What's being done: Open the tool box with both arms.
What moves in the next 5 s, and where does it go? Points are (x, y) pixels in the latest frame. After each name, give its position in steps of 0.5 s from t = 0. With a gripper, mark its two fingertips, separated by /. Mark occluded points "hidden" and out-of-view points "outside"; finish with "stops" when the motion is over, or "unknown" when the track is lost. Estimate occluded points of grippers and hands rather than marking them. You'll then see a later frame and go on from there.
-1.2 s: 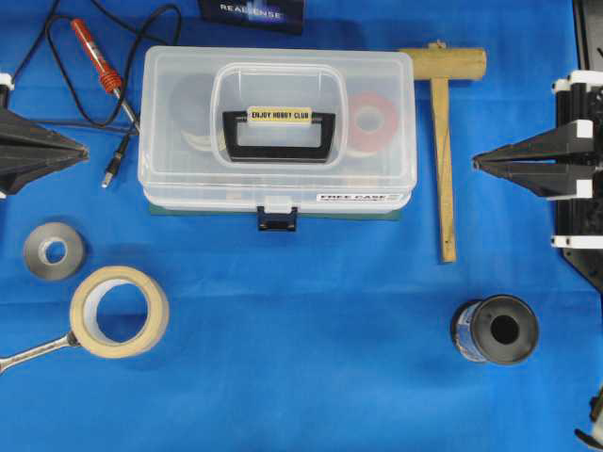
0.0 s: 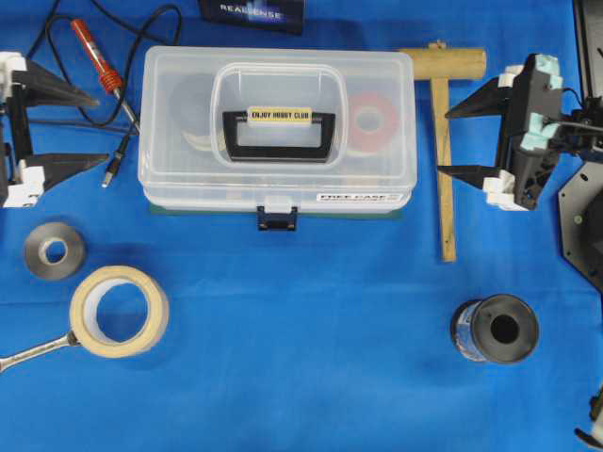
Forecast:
clear plastic tool box lid: (278, 121) (278, 121) (278, 121) (278, 113) (279, 104) (279, 81) (279, 57) (282, 26) (281, 20) stops
robot's left gripper: (96, 95)/(108, 162) (131, 105)/(142, 170) (137, 109)/(148, 173) (131, 98)/(142, 164) (120, 65)/(138, 132) (114, 34)/(137, 103) outside/(138, 68) outside/(145, 30) outside outside outside
robot's right gripper: (439, 172)/(453, 109) (421, 164)/(435, 101) (409, 167)/(422, 104) (410, 160)/(424, 95) (415, 135)/(433, 68) (417, 111)/(439, 44) (421, 72)/(451, 7) (423, 25)/outside outside outside outside

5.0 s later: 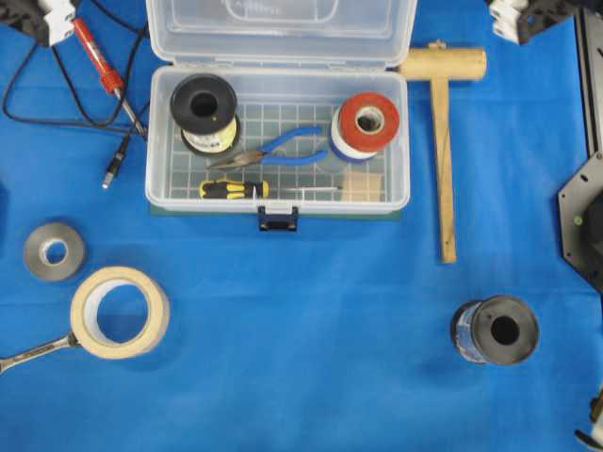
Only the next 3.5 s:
robot's left gripper: outside outside (92, 18)/(119, 87) (112, 132)/(109, 208) (86, 139)/(80, 215) (69, 147)/(63, 220) stops
robot's right gripper: outside outside (423, 104)/(446, 36) (420, 209)/(421, 136) (460, 211)/(459, 137) (484, 220)/(484, 151) stops

